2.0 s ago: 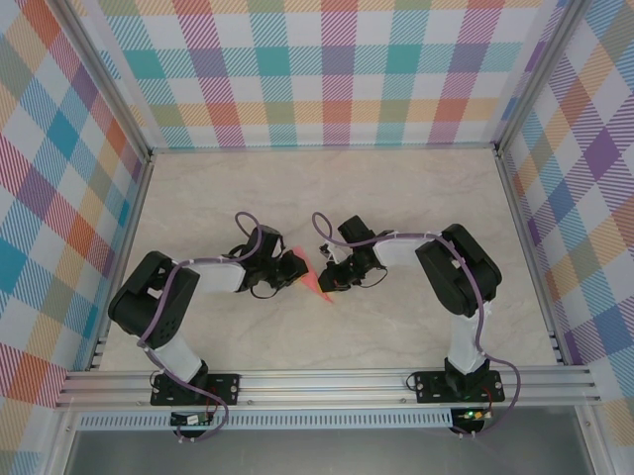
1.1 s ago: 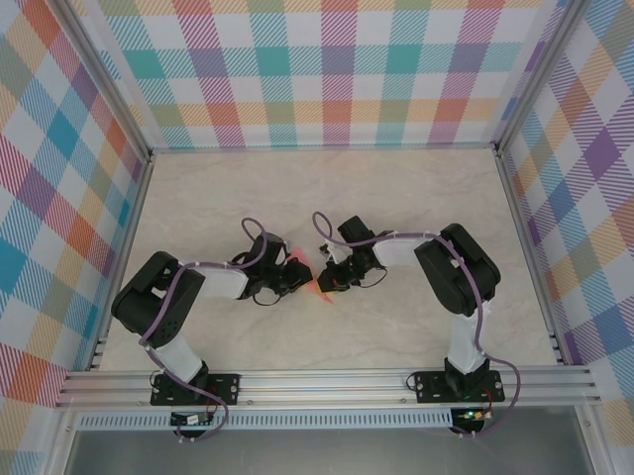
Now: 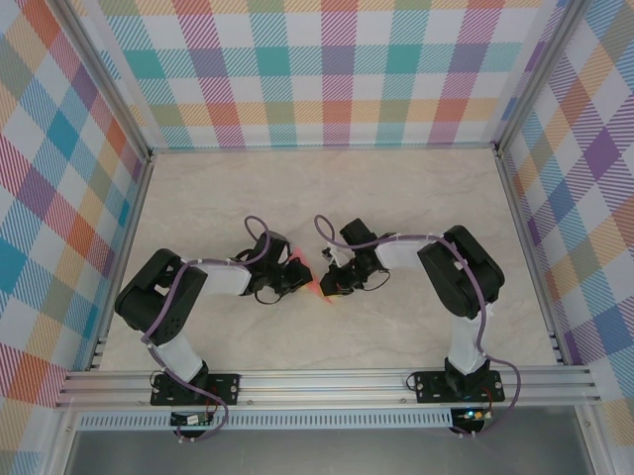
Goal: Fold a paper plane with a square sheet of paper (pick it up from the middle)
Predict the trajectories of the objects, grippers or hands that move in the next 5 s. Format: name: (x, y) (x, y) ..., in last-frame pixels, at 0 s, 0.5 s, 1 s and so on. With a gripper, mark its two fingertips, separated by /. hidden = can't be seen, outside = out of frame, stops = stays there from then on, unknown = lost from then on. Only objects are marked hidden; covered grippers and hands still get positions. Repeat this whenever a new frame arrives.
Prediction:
robot's right gripper: (322, 295)/(323, 295) (326, 296)/(328, 295) (324, 287)/(325, 287) (321, 296)/(321, 296) (324, 295)/(324, 295) (326, 295)/(326, 295) (339, 302)/(339, 302) (321, 286)/(321, 286) (321, 293)/(321, 293) stops

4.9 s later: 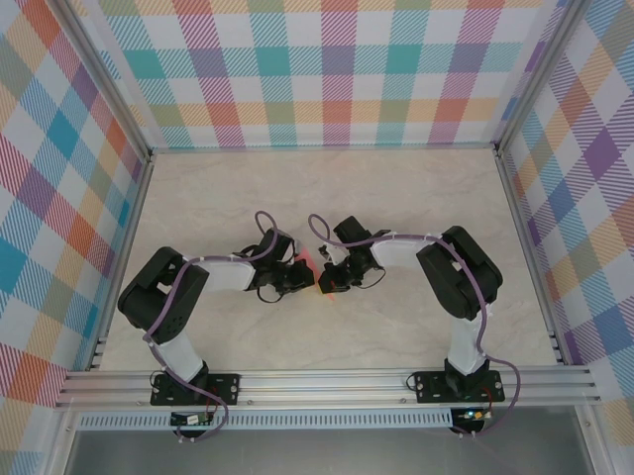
robot's left gripper: (312, 283)/(313, 282) (312, 281)/(313, 280) (314, 275)/(315, 275) (314, 275)/(314, 275) (306, 270)/(307, 270) (293, 262)/(294, 262) (279, 251)/(280, 250) (260, 236)/(261, 234) (307, 266)/(308, 265) (316, 272)/(317, 271) (286, 251)/(287, 251)

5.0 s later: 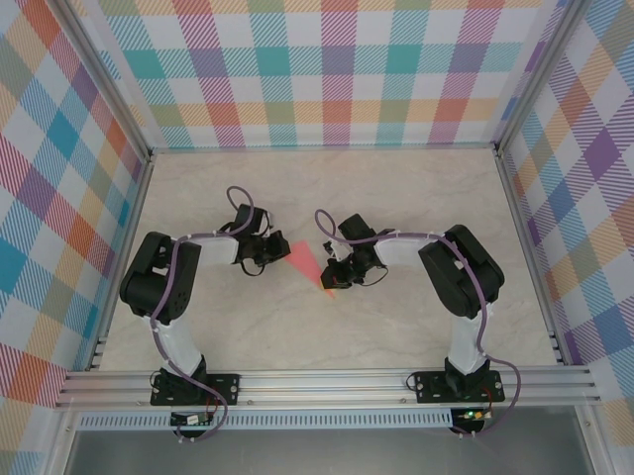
robot's left gripper: (286, 251)/(287, 251) (283, 250)/(284, 249) (275, 247)/(276, 246) (254, 240)/(260, 235) (254, 251)/(277, 239) (284, 256)/(315, 251) (290, 264)/(312, 261) (289, 267)/(307, 263) (296, 265)/(315, 259) (300, 264)/(314, 260) (299, 265)/(307, 263)
robot's right gripper: (325, 289)/(325, 289) (324, 288)/(324, 288) (324, 288)/(324, 288) (324, 286)/(326, 286) (325, 240)/(345, 243) (347, 243)/(378, 248) (353, 244)/(385, 250) (352, 246)/(384, 253) stops

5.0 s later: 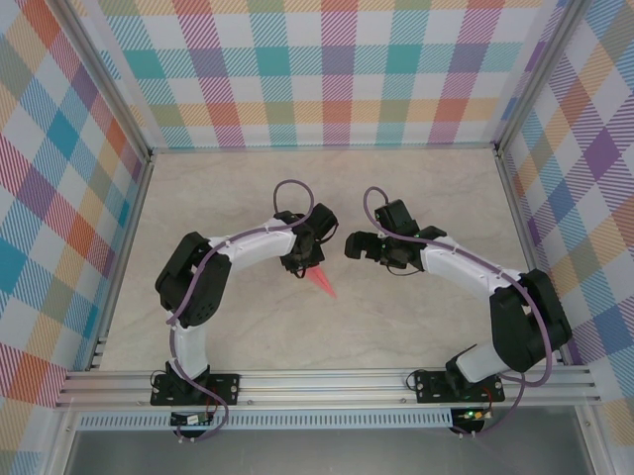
red folded paper plane: (306, 265) (308, 262) (338, 255) (323, 275) (323, 270) (323, 270) (323, 270) (323, 270) (323, 272) (328, 272) (336, 269)
robot's left gripper: (299, 265)/(307, 263) (308, 249)/(308, 249) (324, 250)/(324, 250) (309, 274)/(309, 274) (305, 270)/(305, 270) (305, 270)/(305, 270) (305, 270)/(305, 270) (305, 270)/(305, 270) (306, 271)/(306, 271) (279, 269)/(299, 259) (253, 276)/(284, 261)
robot's right gripper: (351, 249)/(383, 255) (354, 245)/(385, 253) (356, 236)/(380, 244) (337, 262)/(351, 266) (325, 279)/(340, 280) (324, 278)/(340, 279) (313, 283)/(327, 284) (318, 286)/(333, 287) (316, 288)/(329, 288) (330, 281)/(333, 281) (338, 282)/(343, 281)

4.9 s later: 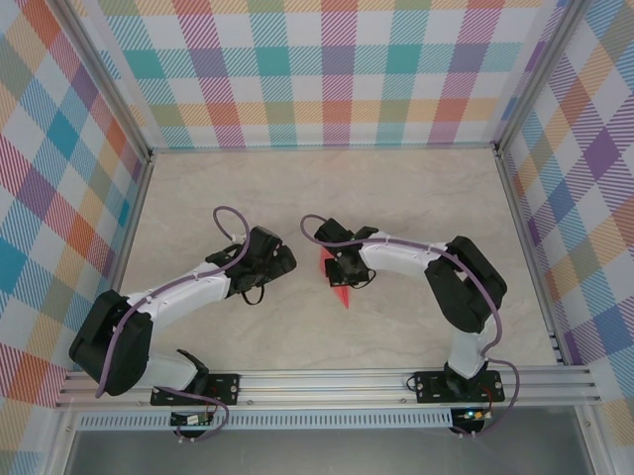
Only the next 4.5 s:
red folded paper plane: (336, 269) (336, 269) (334, 237) (332, 229) (330, 222) stops
robot's left gripper: (255, 275)/(285, 260) (250, 278)/(281, 263) (239, 277)/(272, 262) (234, 274)/(268, 261) (231, 274)/(265, 261) (194, 242)/(231, 227) (162, 255)/(198, 241) (189, 245)/(223, 240) (200, 238)/(233, 234) (201, 236)/(234, 232)
robot's right gripper: (338, 281)/(343, 280) (340, 281)/(342, 281) (336, 247)/(337, 247) (331, 232)/(333, 232) (330, 234)/(336, 234) (348, 191)/(383, 195) (439, 235)/(475, 247) (433, 240)/(468, 247) (420, 231)/(454, 232) (421, 230)/(454, 231)

